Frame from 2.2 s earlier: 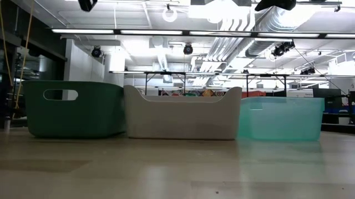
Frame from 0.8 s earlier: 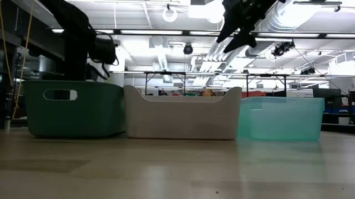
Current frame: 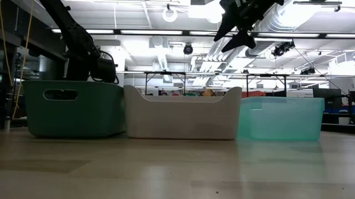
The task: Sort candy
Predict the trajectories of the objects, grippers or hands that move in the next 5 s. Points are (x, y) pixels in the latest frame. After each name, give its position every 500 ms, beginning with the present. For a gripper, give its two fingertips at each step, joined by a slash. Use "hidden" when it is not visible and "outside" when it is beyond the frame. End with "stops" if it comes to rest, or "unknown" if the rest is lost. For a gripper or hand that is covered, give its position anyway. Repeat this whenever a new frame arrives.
dark green bin: (74, 109) (74, 109) (74, 109) (74, 109) (71, 104) (67, 97) (64, 103) (63, 108) stops
red candy packet: hidden hidden hidden hidden hidden hidden hidden (129, 50) (152, 37) (123, 37) hidden
robot's left gripper: (63, 124)/(70, 127) (71, 123)/(71, 123) (91, 69)/(91, 69) (88, 92)/(91, 90) (87, 117)/(97, 117) (83, 129)/(92, 131) (86, 124)/(86, 124) (109, 80)/(109, 80) (163, 36)/(163, 36) (133, 29)/(133, 29) (88, 79)/(88, 77)
robot's right gripper: (215, 41)/(222, 51) (212, 35)/(219, 46) (205, 27)/(213, 40) (204, 26)/(212, 39) (204, 26)/(212, 39) (204, 26)/(212, 39) (206, 28)/(214, 41) (203, 24)/(211, 38) outside/(214, 12) outside outside

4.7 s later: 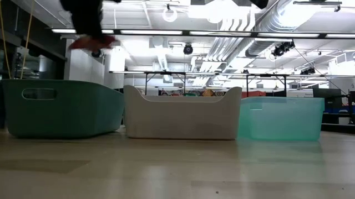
robot's left gripper: (103, 49)/(103, 48) (91, 77)/(91, 74) (119, 39)/(117, 24) (138, 11)/outside (139, 13)/outside (139, 14)/outside (139, 15)/outside (139, 16)/outside (140, 20)/(144, 5) (147, 7)/outside outside
robot's right gripper: outside outside outside outside outside outside outside outside outside (310, 20)/(310, 20) outside

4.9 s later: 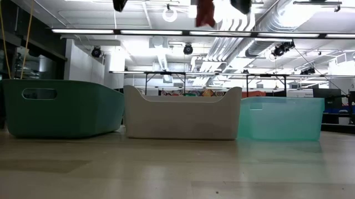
red candy packet: (205, 10) hidden hidden hidden hidden hidden hidden hidden (73, 75) hidden hidden
robot's left gripper: outside outside outside outside outside outside outside (99, 40)/(99, 40) (75, 78)/(73, 70) (111, 15)/(106, 1) (120, 12)/(121, 3)
robot's right gripper: outside outside outside outside outside outside outside outside/(215, 0) outside/(219, 5) (211, 10)/(221, 23) (248, 69)/(260, 70)

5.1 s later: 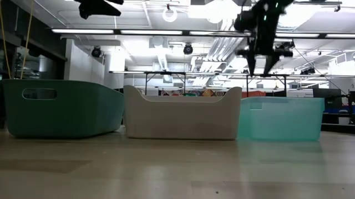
red candy packet: hidden hidden hidden hidden hidden (238, 72) (208, 19) (196, 6) (137, 9) (95, 41) hidden
robot's left gripper: (121, 14)/(123, 4) (125, 28)/(131, 20) (130, 37)/(136, 30) (130, 38)/(135, 31) (128, 28)/(133, 20) (125, 16)/(128, 8) (135, 14)/outside (139, 17)/outside outside outside outside
robot's right gripper: (252, 78)/(264, 78) (264, 103)/(274, 102) (269, 118)/(280, 116) (268, 127)/(279, 125) (271, 122)/(271, 122) (236, 70)/(236, 70) (206, 12)/(206, 12) outside (134, 5)/(134, 5) (99, 52)/(101, 56) (88, 54)/(101, 66)

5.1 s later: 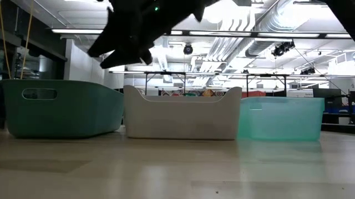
red candy packet: hidden hidden hidden hidden hidden hidden hidden hidden (80, 1) (81, 45) hidden
robot's left gripper: outside outside outside outside outside outside outside outside outside (96, 43)/(96, 42) (99, 46)/(97, 34)
robot's right gripper: (94, 54)/(105, 65) (187, 50)/(184, 59) (214, 16)/(217, 33) (212, 26)/(216, 42) (217, 33)/(220, 47) (224, 44)/(228, 56) (227, 46)/(230, 58) (227, 46)/(230, 58) (220, 37)/(224, 51) (206, 8)/(209, 29) outside/(204, 19)

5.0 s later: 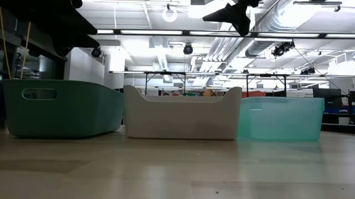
red candy packet: hidden hidden hidden hidden hidden hidden hidden (105, 17) (96, 14) (94, 27) hidden
robot's left gripper: (99, 46)/(97, 34) (108, 22)/(111, 12) (95, 66)/(104, 66) (85, 101)/(97, 102) (80, 118)/(92, 119) (91, 122)/(92, 122) (112, 56)/(112, 56) (102, 18)/(102, 17) (97, 8)/(97, 7) (91, 58)/(87, 51) (83, 61)/(75, 47)
robot's right gripper: outside/(204, 19) outside/(203, 21) (199, 4)/(203, 24) (199, 4)/(203, 25) (199, 4)/(203, 25) (199, 5)/(204, 26) (198, 5)/(203, 25) outside/(200, 19) outside/(200, 19) outside/(200, 19) outside/(200, 16)

